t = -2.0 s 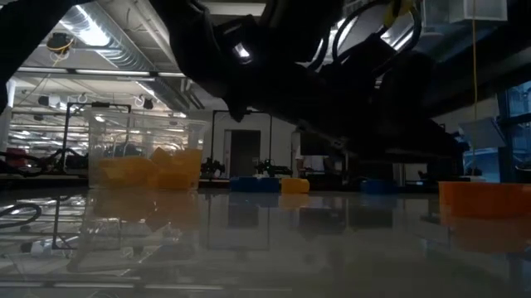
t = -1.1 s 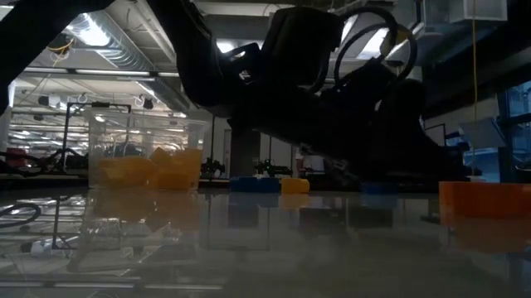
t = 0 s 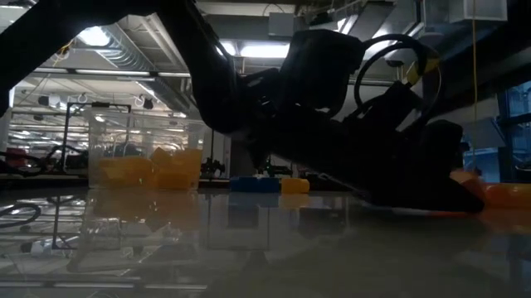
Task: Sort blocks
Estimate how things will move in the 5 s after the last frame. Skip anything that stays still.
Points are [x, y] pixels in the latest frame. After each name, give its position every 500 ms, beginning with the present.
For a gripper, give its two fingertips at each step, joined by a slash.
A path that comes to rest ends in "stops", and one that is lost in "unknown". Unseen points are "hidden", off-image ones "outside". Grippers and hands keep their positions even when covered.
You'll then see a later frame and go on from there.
orange block: [459, 193] [460, 180] [491, 51] hidden hidden hidden [516, 185] [502, 190] [493, 194] stops
robot's left gripper: [474, 205]/[478, 205] [483, 188]/[483, 188] outside outside outside outside outside outside [494, 88]/[498, 77] [507, 168]/[516, 180] [522, 201]/outside

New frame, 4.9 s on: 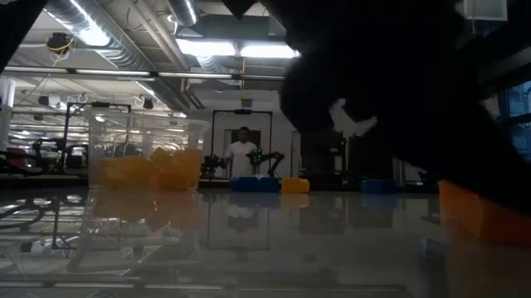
robot's left gripper: [525, 185]/outside [501, 223]/[508, 245] [511, 197]/[511, 198] outside outside outside outside outside outside outside outside

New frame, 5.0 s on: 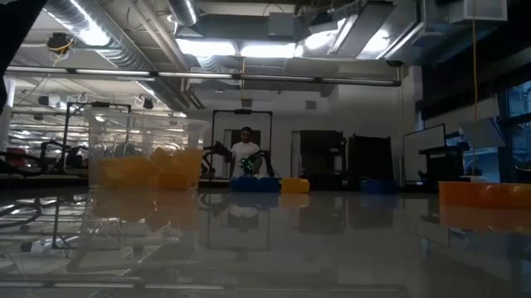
blue block: [378, 186] [378, 186] [378, 186] [378, 186] [378, 186] [378, 186] [378, 186] [378, 186] [376, 186] [373, 185] [336, 168]
robot's left gripper: outside outside [231, 22]/[226, 11] [193, 31]/[188, 22] [188, 37]/[182, 28] stops
robot's right gripper: outside [430, 67]/[430, 62] [376, 114]/[375, 109] [369, 164]/[373, 159] [373, 173]/[381, 167] [383, 195]/[391, 189] [375, 190]/[384, 184] [377, 194]/[387, 189] [369, 189]/[380, 186] [369, 195]/[371, 194] [362, 193]/[362, 193]

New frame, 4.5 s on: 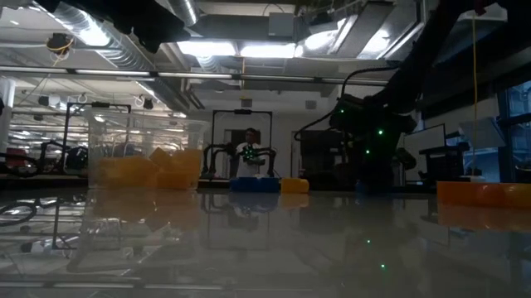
blue block: [373, 185] [336, 168] [300, 150] [266, 130] [242, 100] [222, 76] [221, 73] stops
robot's left gripper: [188, 37]/[183, 28] [188, 37]/[183, 28] [189, 36]/[183, 28] [184, 51]/[178, 43] [199, 79]/[188, 70] [184, 21]/[164, 15] [204, 8]/[184, 5] [210, 42]/[185, 55] [215, 31]/[194, 53] [223, 45]/[205, 68] [241, 62]/[225, 86]
robot's right gripper: [369, 195]/[371, 194] [362, 193]/[362, 193] [321, 183]/[321, 183] [264, 135]/[264, 135] [242, 102]/[242, 102] [227, 83]/[227, 84] [227, 83]/[227, 83] [224, 73]/[224, 74] stops

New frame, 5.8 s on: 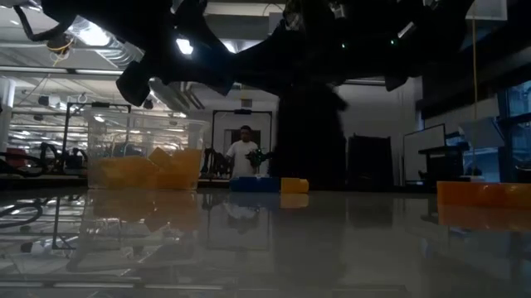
robot's left gripper: [236, 64]/[227, 79] [218, 36]/[212, 52] outside outside outside outside outside outside outside outside [72, 0]/outside
robot's right gripper: [223, 67]/[225, 75] [227, 51]/[230, 61] [233, 48]/[236, 57] [233, 48]/[236, 56] [233, 48]/[235, 57] [246, 91]/[253, 97] [248, 99]/[254, 102] [282, 108]/[284, 107] [283, 145]/[283, 144] [288, 169]/[286, 166] [287, 171]/[286, 169]

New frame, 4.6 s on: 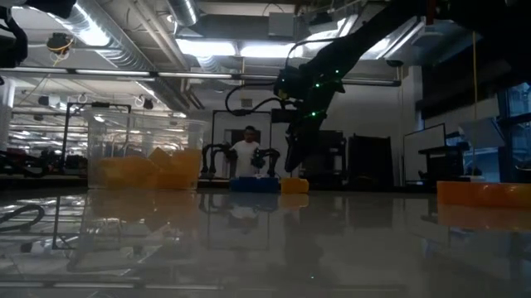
yellow block: [295, 185] [295, 185] [295, 185] [295, 185] [290, 176] [253, 128] [207, 92] [192, 106] [191, 138] stops
robot's left gripper: outside [72, 0]/outside [71, 17]/outside [70, 28]/[28, 10] [70, 27]/[28, 10] [70, 27]/[28, 10] [70, 26]/[28, 9] [71, 18]/outside [71, 18]/outside [72, 7]/outside outside
robot's right gripper: [288, 172]/[287, 169] [287, 171]/[286, 169] [288, 173]/[287, 170] [291, 191]/[290, 188] [288, 188]/[288, 187] [255, 144]/[254, 144] [189, 71]/[193, 68] [183, 107]/[189, 103] [184, 110]/[192, 104] [219, 80]/[221, 75] [267, 36]/[268, 34]

